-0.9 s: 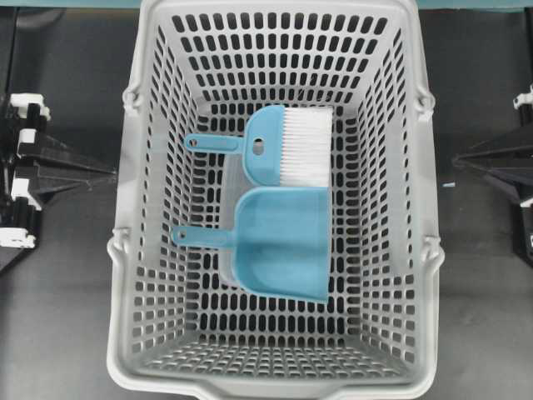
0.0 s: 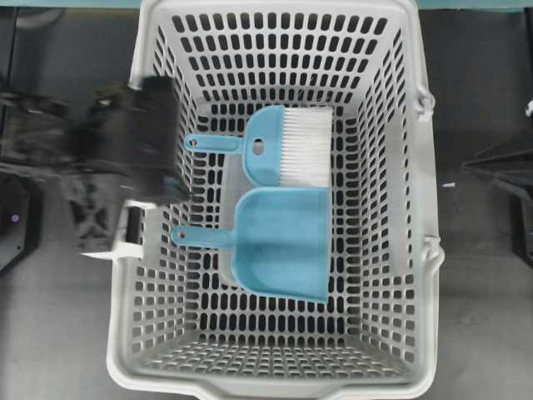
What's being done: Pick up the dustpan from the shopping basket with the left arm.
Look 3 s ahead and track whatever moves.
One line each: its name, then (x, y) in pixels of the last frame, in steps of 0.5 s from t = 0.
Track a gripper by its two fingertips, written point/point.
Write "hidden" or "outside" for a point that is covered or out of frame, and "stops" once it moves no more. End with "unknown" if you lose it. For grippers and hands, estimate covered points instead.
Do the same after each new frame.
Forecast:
blue dustpan: (268, 242) (268, 242) (268, 242) (268, 242) (269, 226) (270, 209) (272, 192)
left gripper: (154, 133)/(148, 208) (195, 150)/(192, 233) (218, 187)/(214, 263) (219, 205)/(215, 265) (203, 194)/(199, 242) (186, 182)/(183, 219) (170, 171)/(167, 196)
right gripper: (462, 162)/(462, 168) (470, 158)/(470, 163) (477, 158)/(477, 163) (475, 161)/(475, 166) (477, 161)/(477, 166) stops

